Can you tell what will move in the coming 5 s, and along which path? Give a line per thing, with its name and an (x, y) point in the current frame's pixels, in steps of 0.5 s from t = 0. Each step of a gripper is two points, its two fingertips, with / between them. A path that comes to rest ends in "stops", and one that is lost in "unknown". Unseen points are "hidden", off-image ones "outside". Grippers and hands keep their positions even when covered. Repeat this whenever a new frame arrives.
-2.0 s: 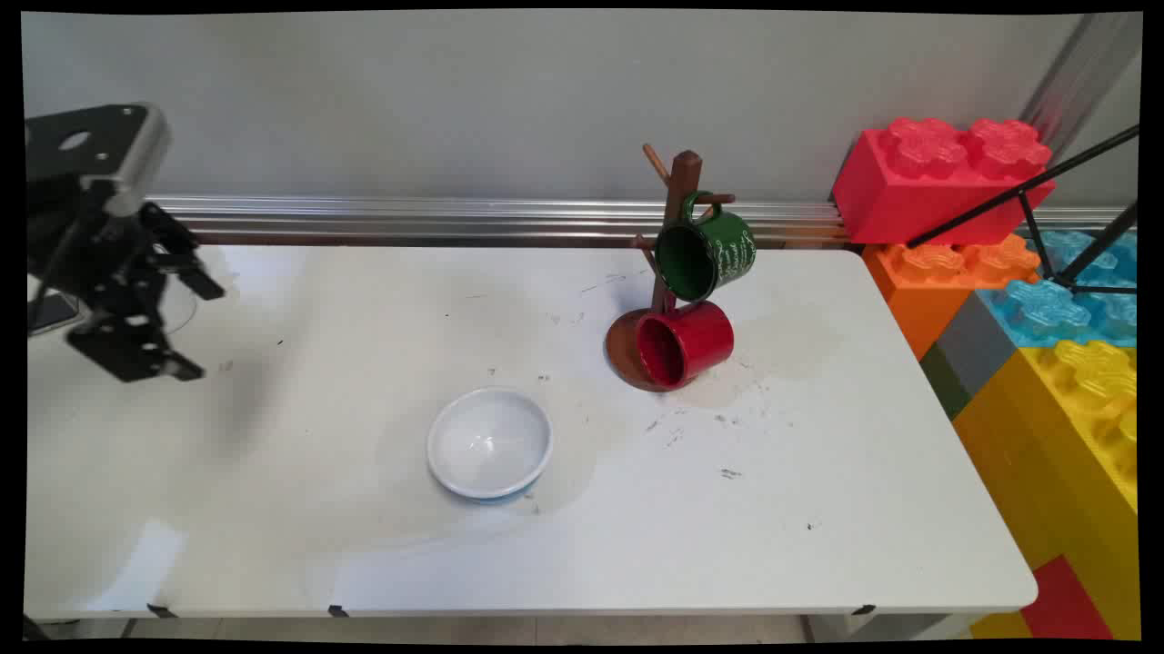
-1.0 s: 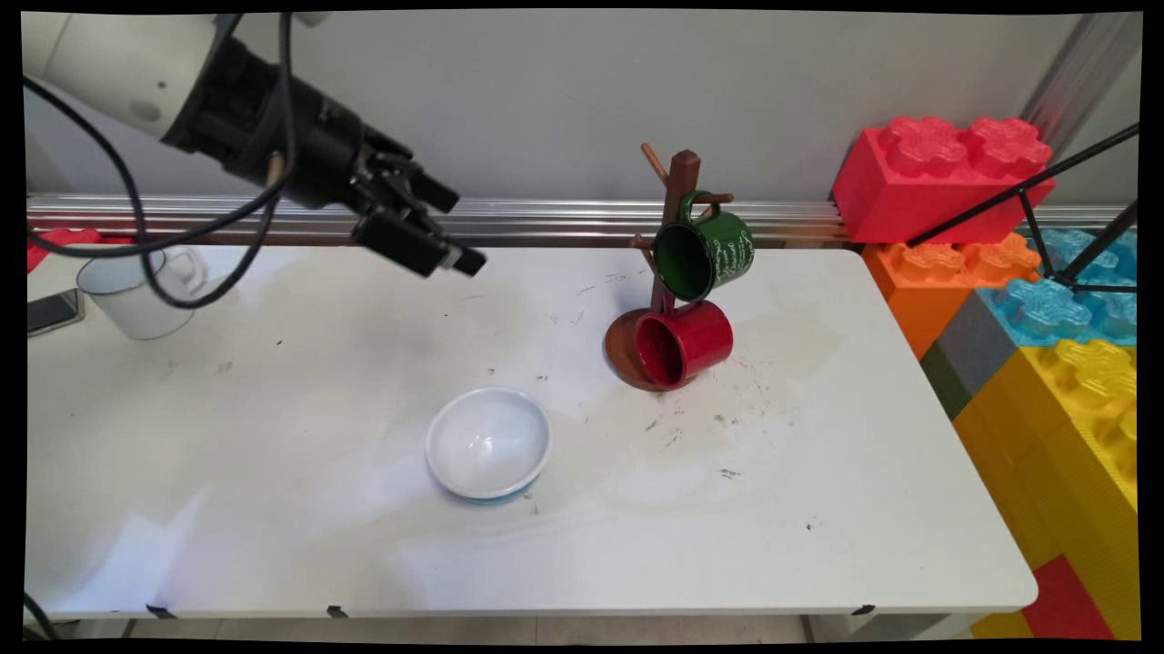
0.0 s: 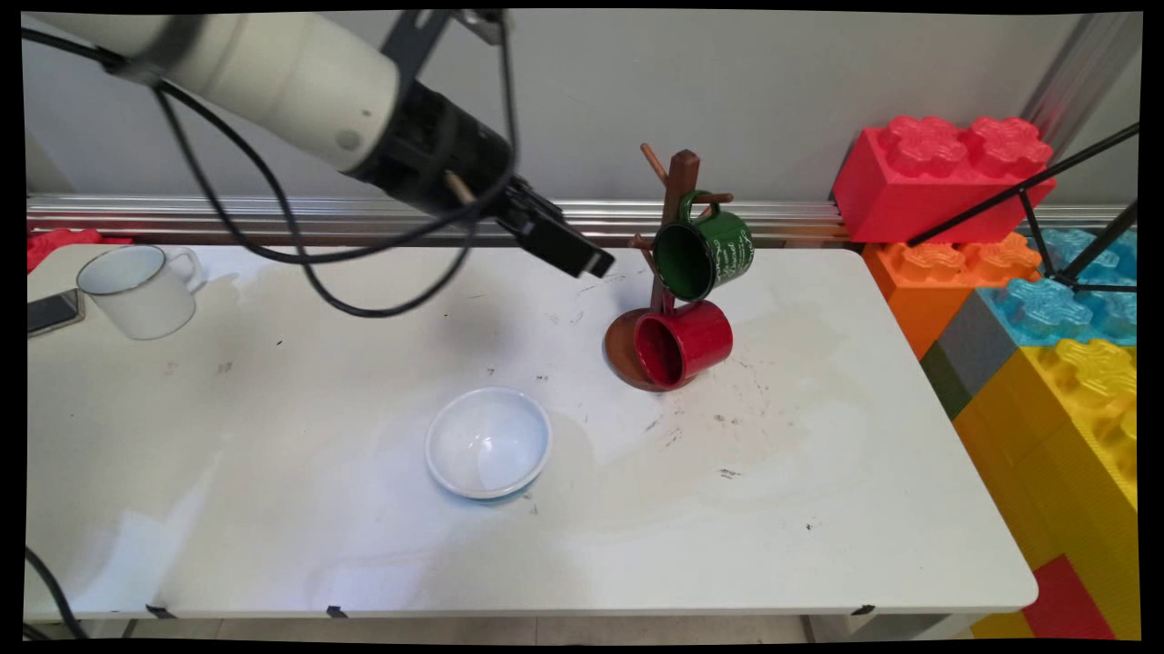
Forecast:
robot gripper: (607, 265)/(564, 222) (667, 282)/(624, 234) (707, 287)/(659, 238) (743, 289)/(688, 241) (776, 290)/(714, 243) (787, 283)/(722, 240) (793, 274)/(727, 234) (758, 266)/(730, 247) (737, 260)/(726, 251) (731, 258)/(720, 249) (746, 260)/(734, 251)

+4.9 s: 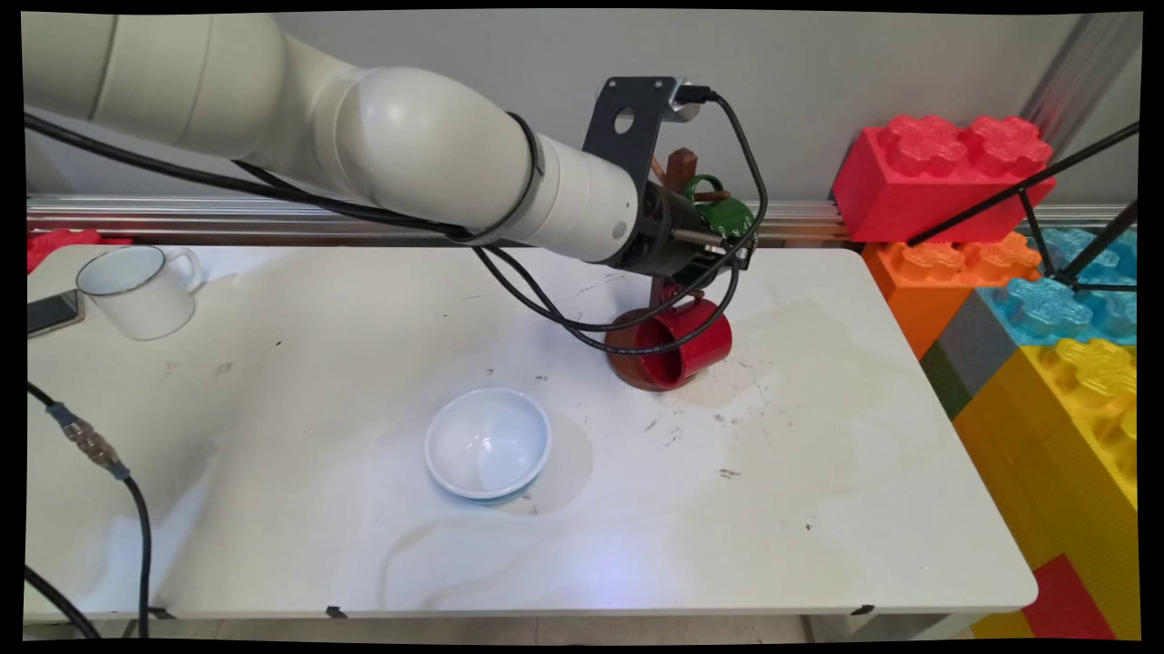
green mug with white lettering: (707, 238) (740, 253) (774, 267) (770, 283) (742, 301) (713, 319) (645, 321) (597, 325) (585, 348) (588, 375) (597, 393)
robot gripper: (737, 256)/(726, 247) (771, 270)/(756, 261) (804, 286)/(789, 276) (789, 307)/(777, 295) (744, 331)/(734, 318) (698, 354)/(692, 340) (614, 356)/(616, 340) (551, 361)/(562, 344) (536, 386)/(550, 369) (542, 415)/(556, 397) (554, 433)/(567, 415)

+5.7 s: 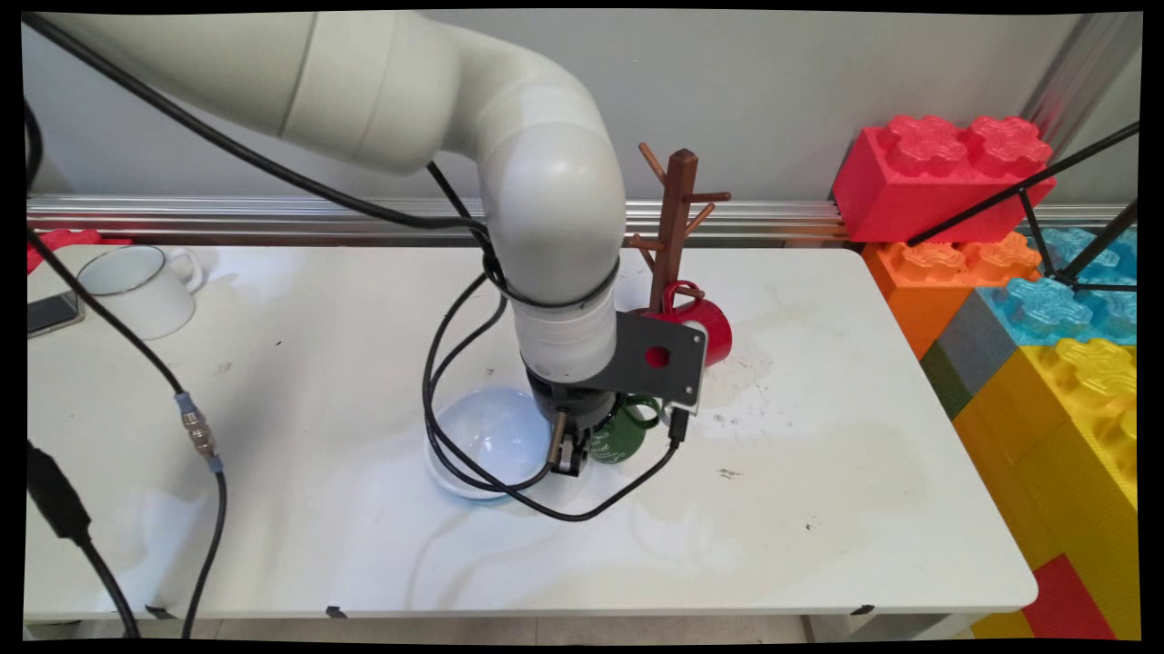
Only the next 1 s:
robot gripper: (571, 460)/(584, 441) (580, 468)/(592, 449) (589, 476)/(601, 457)

